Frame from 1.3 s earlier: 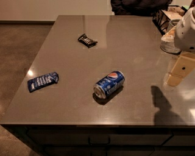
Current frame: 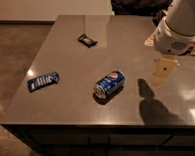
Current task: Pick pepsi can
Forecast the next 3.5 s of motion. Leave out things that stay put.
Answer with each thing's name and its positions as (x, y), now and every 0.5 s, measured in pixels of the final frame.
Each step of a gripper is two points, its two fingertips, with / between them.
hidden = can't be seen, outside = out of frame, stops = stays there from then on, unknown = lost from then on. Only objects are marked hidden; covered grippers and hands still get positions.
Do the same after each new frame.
blue Pepsi can: (109, 85) (109, 85) (109, 85) (109, 85) (109, 85) (108, 84) (108, 83) (108, 70)
robot gripper: (156, 87)/(145, 44) (146, 90)/(132, 49) (139, 93)/(122, 55) (133, 97)/(112, 60) (124, 97)/(105, 64) (117, 94)/(103, 70) (116, 89)/(106, 73) (114, 77)/(106, 61)

